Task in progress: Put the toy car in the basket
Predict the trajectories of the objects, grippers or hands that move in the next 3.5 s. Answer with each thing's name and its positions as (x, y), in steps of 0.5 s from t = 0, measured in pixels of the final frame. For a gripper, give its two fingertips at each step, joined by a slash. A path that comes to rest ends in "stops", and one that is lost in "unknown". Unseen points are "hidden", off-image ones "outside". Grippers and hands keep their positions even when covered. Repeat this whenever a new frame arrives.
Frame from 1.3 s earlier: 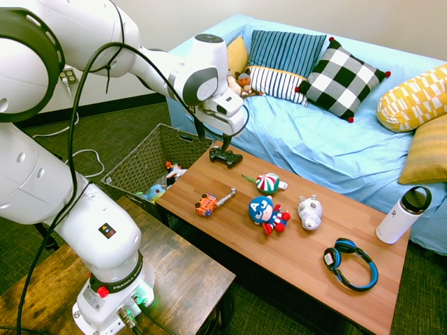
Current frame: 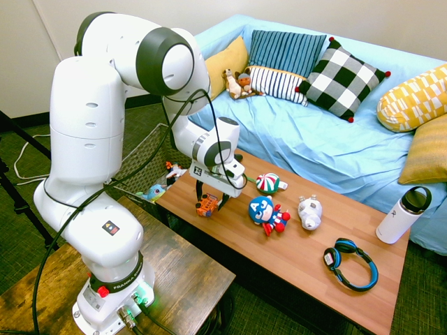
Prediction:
orange toy crane truck: (210, 203) (212, 202) (213, 201) (217, 201) (189, 183) hidden hidden hidden
gripper: (219, 208)/(201, 199) (222, 205)/(204, 197) (222, 203)/(205, 196) (221, 203)/(211, 198) (195, 185)/(184, 182) (145, 146)/(135, 146) (143, 144)/(132, 145) (159, 149)/(144, 148)

